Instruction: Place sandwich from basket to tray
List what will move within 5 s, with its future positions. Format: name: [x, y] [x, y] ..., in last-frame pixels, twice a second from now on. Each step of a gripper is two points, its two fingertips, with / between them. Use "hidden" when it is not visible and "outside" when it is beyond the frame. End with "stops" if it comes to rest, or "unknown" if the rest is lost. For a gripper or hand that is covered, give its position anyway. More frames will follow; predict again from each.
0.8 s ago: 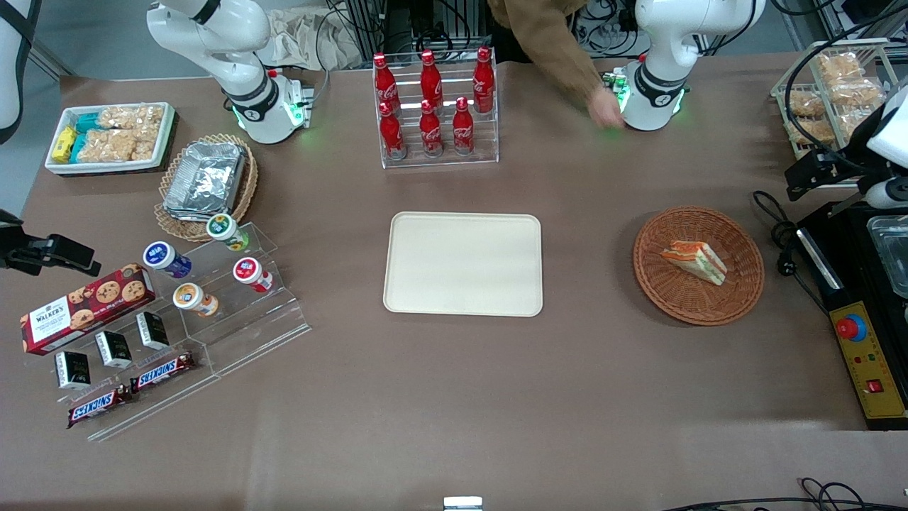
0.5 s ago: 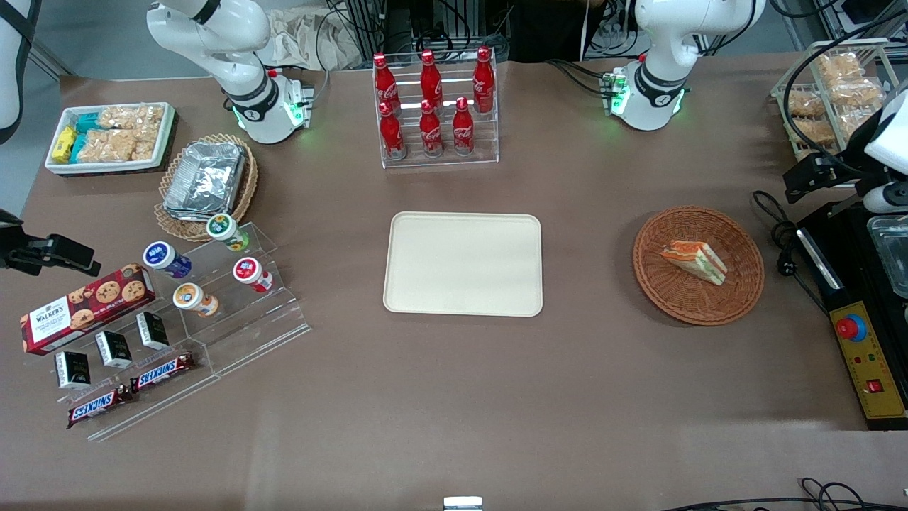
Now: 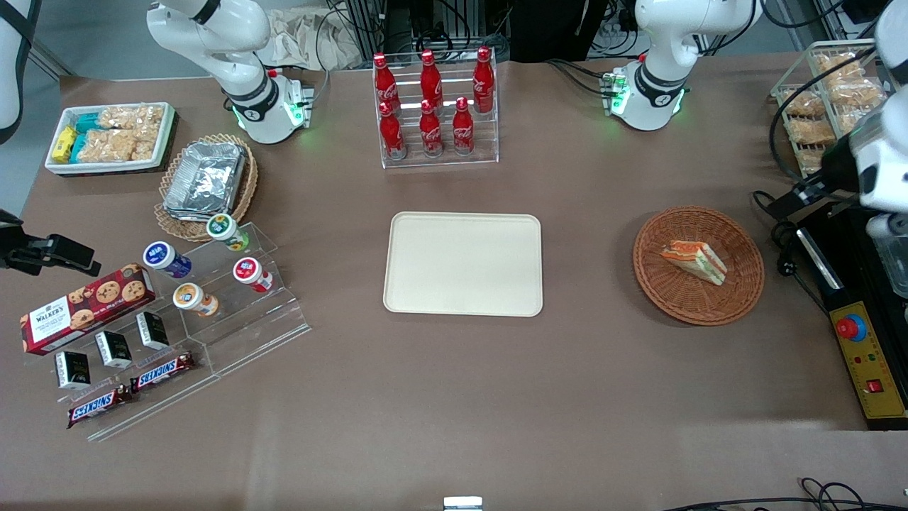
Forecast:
wrapped triangular sandwich: [695, 261] [695, 261] [695, 261] [696, 261] [714, 250] [732, 239] [754, 224] [754, 189] [631, 203] [526, 246] [516, 266]
gripper: [773, 214]/[817, 184] [727, 261]/[742, 224] [703, 283]/[707, 247] [688, 287]/[692, 255] [688, 278]/[689, 270] [695, 269]/[695, 269] [748, 234]/[748, 234] [754, 179]/[754, 179] [596, 181]/[596, 181] [494, 223]/[494, 223] [496, 241]/[496, 241]

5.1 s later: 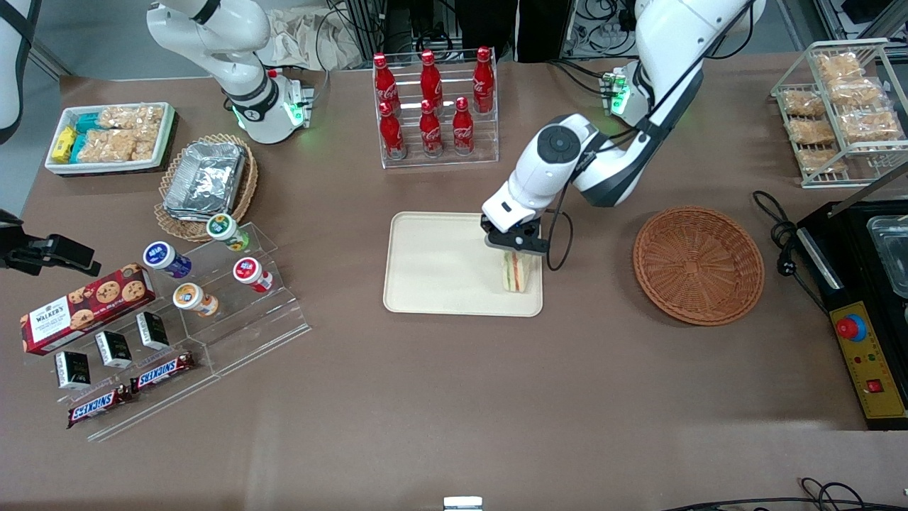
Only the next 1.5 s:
gripper: [498, 242]/[498, 242] [498, 247]/[507, 249] [491, 249]/[528, 252] [527, 220]/[578, 209]

